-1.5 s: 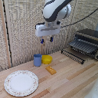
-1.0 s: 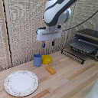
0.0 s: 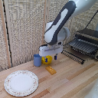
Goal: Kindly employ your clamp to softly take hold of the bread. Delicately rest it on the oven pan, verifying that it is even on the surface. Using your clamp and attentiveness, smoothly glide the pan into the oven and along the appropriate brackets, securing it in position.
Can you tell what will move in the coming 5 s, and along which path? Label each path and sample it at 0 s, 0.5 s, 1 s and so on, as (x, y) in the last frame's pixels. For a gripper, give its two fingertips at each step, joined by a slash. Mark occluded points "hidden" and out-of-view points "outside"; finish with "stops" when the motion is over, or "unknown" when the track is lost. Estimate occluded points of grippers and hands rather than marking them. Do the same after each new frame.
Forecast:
golden bread piece: (51, 70) (51, 70) (51, 70) (51, 69) (51, 66) (52, 62) (51, 51) (52, 40) (55, 31) (65, 28) (72, 29)
gripper: (56, 58)/(48, 60) (56, 65)/(49, 67) (55, 68)/(48, 70) (55, 68)/(47, 70) (53, 69)/(48, 70) (54, 60)/(49, 61) (54, 49)/(49, 50) (54, 41)/(48, 41) (60, 30)/(54, 29) (69, 27)/(64, 26) (76, 29)/(71, 28)

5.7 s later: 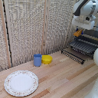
golden bread piece: (78, 33) (82, 36) (83, 39) (83, 42) (82, 45) stops
gripper: (82, 33)/(78, 32) (87, 36)/(82, 35) (87, 39)/(83, 38) (88, 41)/(84, 40) (89, 40)/(82, 38) (87, 30)/(79, 29) (88, 27)/(80, 27) (90, 26)/(81, 27) (89, 24)/(80, 27) (83, 25)/(75, 27) (84, 25)/(75, 29)

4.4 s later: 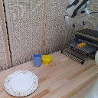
gripper: (85, 25)/(76, 27) (84, 25)/(75, 28) (83, 26)/(75, 31) (79, 29)/(72, 35) (76, 33)/(70, 40) (73, 37)/(70, 43) (71, 38)/(68, 45) (72, 39)/(69, 46) (74, 42)/(71, 49) (77, 43)/(74, 49) (78, 44)/(75, 49)

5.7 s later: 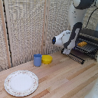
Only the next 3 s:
golden bread piece: (82, 44) (83, 44) (83, 44) (84, 43) (88, 42) (89, 42) (89, 42)
ridged metal oven pan: (84, 45) (84, 45) (85, 44) (86, 44) (89, 43) (91, 43) (91, 43)
gripper: (77, 46)/(76, 48) (78, 44)/(77, 45) (78, 44)/(77, 46) (78, 44)/(78, 46) (84, 43)/(83, 45) (85, 43)/(84, 45) (82, 42)/(81, 46)

